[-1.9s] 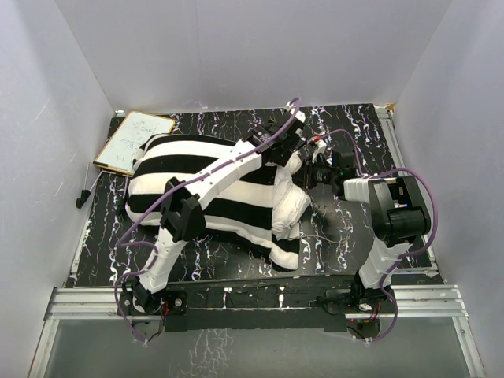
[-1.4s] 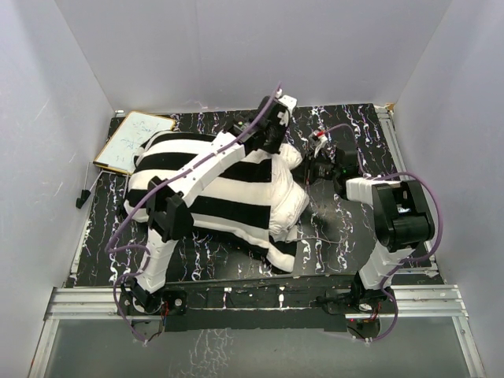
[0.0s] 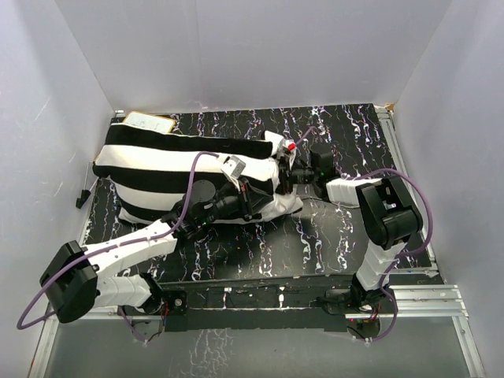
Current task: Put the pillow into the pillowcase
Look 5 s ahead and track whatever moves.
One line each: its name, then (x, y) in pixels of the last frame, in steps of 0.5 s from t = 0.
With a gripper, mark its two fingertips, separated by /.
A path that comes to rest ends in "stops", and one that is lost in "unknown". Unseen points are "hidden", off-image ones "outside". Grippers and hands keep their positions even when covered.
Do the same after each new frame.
black and white striped pillowcase: (187, 173) (186, 187) (188, 192) (195, 200) (237, 199) (262, 143) (251, 146) (234, 149) (228, 152) (223, 154) (223, 153)
white pillow: (205, 176) (202, 184) (204, 188) (209, 196) (245, 192) (266, 136) (255, 138) (234, 146) (228, 149) (223, 153) (223, 151)
robot's left gripper: (273, 197)/(274, 198) (278, 207)/(279, 208) (278, 209)/(279, 210) (303, 164)/(304, 165) (328, 110)/(328, 111) (320, 51)/(320, 53) (277, 110)/(278, 112) (235, 167)/(236, 169) (178, 142)/(193, 152) (188, 95)/(218, 114) (192, 104)/(212, 119)
robot's right gripper: (260, 190)/(261, 187) (287, 184)/(288, 166) (291, 191)/(290, 167) (264, 172)/(264, 170) (289, 130)/(289, 130) (291, 65)/(293, 62) (263, 127)/(264, 122) (218, 169)/(217, 165) (213, 173)/(213, 169) (217, 176)/(216, 172) (219, 174)/(218, 169)

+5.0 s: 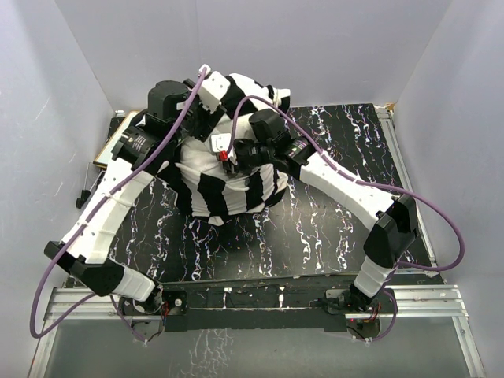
black and white striped pillowcase: (223, 153) (223, 146) (193, 140) (188, 135) (184, 132) (193, 131) (254, 132) (268, 178) (263, 199) (259, 207) (258, 209)
white pillow: (223, 151) (225, 145) (205, 145) (202, 141) (201, 138) (213, 133) (267, 122) (271, 153) (264, 166) (258, 167) (257, 167)
robot's left gripper: (193, 105)/(210, 118) (205, 77)/(207, 78) (203, 81)/(208, 83) (197, 144)/(222, 160) (217, 152)/(240, 165) (253, 124)/(254, 124) (290, 52)/(291, 53) (276, 126)/(276, 127) (225, 163)/(231, 170) (182, 115)/(201, 116) (206, 125)/(227, 127)
robot's right gripper: (219, 173)/(219, 169) (225, 164)/(225, 160) (245, 185)/(245, 182) (242, 184)/(243, 181) (246, 179)/(247, 176) (262, 154)/(263, 152) (288, 68)/(290, 63) (274, 119)/(274, 112) (259, 162)/(258, 156) (251, 169)/(250, 163) (251, 168)/(250, 162)

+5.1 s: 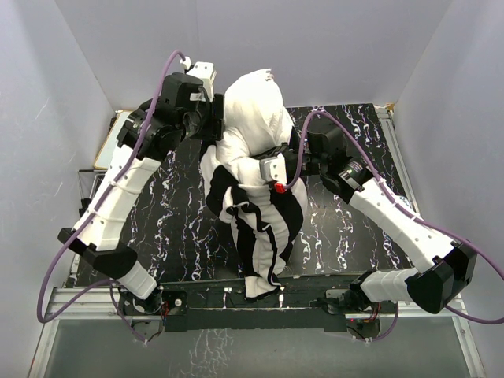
black and white striped pillowcase: (258, 209) (258, 209) (255, 204) (251, 199) (252, 199) (254, 201) (254, 202) (251, 199) (243, 193) (237, 197) (233, 195)
white pillow: (257, 167) (257, 166) (257, 165) (257, 164) (257, 163) (257, 163) (257, 162) (254, 168) (245, 172) (238, 173) (236, 175)
robot's left gripper: (203, 124)/(222, 126) (192, 129)/(210, 132) (211, 137)/(214, 138) (204, 111)/(207, 112) (254, 126)/(256, 127) (241, 125)/(242, 126) (243, 124)/(244, 124) (244, 122)/(245, 122) (224, 93)/(225, 93) (216, 112)/(217, 112) (216, 109)/(216, 108)
robot's right gripper: (250, 168)/(249, 162) (250, 168)/(249, 163) (250, 168)/(249, 162) (249, 168)/(248, 162) (240, 172)/(235, 153) (258, 151)/(255, 109) (254, 124)/(260, 88) (243, 135)/(250, 114) (233, 151)/(235, 145) (222, 141)/(224, 135) (220, 133)/(222, 129)

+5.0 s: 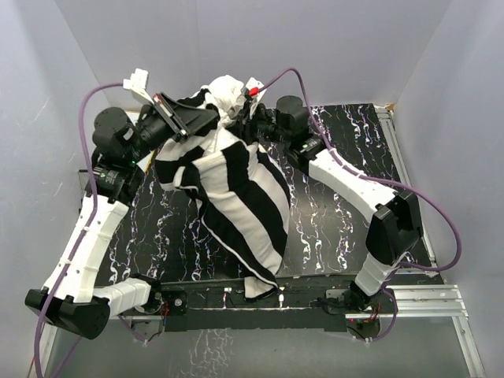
black and white striped pillowcase: (233, 195) (226, 214) (240, 221) (277, 209) (300, 196) (305, 194) stops
white pillow: (235, 175) (222, 196) (233, 208) (267, 203) (285, 198) (289, 198) (289, 198) (289, 198) (289, 198) stops
robot's left gripper: (217, 112)/(217, 112) (177, 143)/(179, 142) (190, 193)/(192, 193) (237, 198)/(238, 197) (238, 216)/(244, 213) (209, 228)/(222, 223) (212, 219)/(223, 215) (208, 226)/(219, 221) (216, 225)/(222, 222) (203, 220)/(205, 219) (213, 208)/(214, 208)
robot's right gripper: (218, 134)/(221, 130) (177, 158)/(181, 156) (189, 178)/(192, 174) (217, 192)/(218, 188) (232, 211)/(230, 199) (242, 222)/(235, 202) (227, 214)/(219, 188) (223, 203)/(222, 197) (226, 203)/(226, 199) (244, 215)/(243, 211) (240, 220)/(239, 217)

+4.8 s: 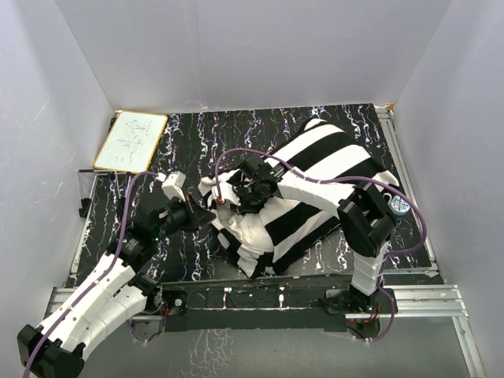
black and white striped pillowcase: (303, 195) (309, 194) (313, 194) (313, 193) (313, 193) (313, 194) (313, 194) (313, 194) (316, 193) (319, 186) (320, 183)
white pillow: (292, 198) (296, 199) (299, 201) (299, 201) (300, 201) (300, 202) (301, 201) (301, 201) (303, 198) (307, 189) (309, 187)
robot's left gripper: (214, 213)/(215, 213) (216, 188)/(216, 188) (211, 202)/(217, 199) (224, 229)/(232, 223) (230, 227)/(231, 226) (219, 220)/(221, 219) (229, 214)/(235, 210) (228, 222)/(235, 218) (238, 236)/(250, 231) (238, 228)/(255, 226) (241, 214)/(255, 211)
robot's right gripper: (243, 218)/(242, 214) (245, 236)/(238, 223) (244, 208)/(234, 181) (233, 215)/(225, 191) (234, 208)/(233, 205) (244, 219)/(243, 216) (236, 217)/(231, 204) (260, 199)/(249, 169) (278, 237)/(270, 220) (274, 208)/(273, 204) (274, 209)/(273, 206)

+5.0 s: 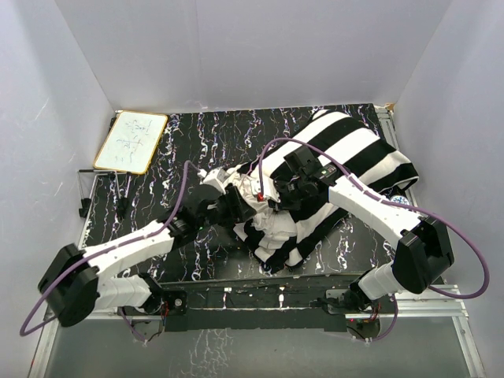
black and white striped pillowcase: (320, 183) (320, 183) (317, 182) (317, 181) (317, 180) (317, 179) (318, 178) (325, 169) (325, 164) (327, 160) (259, 135)
white pillow: (309, 187) (309, 187) (313, 181) (313, 180) (314, 179) (315, 178) (316, 177) (322, 168) (323, 163) (325, 159) (258, 134)
robot's left gripper: (242, 214)/(255, 211) (244, 222)/(245, 222) (242, 193)/(243, 192) (250, 184)/(250, 183) (253, 187)/(254, 186) (249, 177)/(250, 176) (251, 172)/(252, 171) (258, 165)/(261, 158) (198, 142)/(218, 136) (184, 206)/(206, 200) (158, 189)/(182, 188)
robot's right gripper: (274, 209)/(274, 206) (273, 207)/(273, 204) (266, 208)/(266, 205) (263, 199)/(261, 186) (261, 219)/(261, 218) (265, 195)/(264, 183) (268, 208)/(268, 206) (282, 178)/(284, 163) (293, 206)/(292, 176) (289, 202)/(288, 193) (206, 121)/(207, 116)

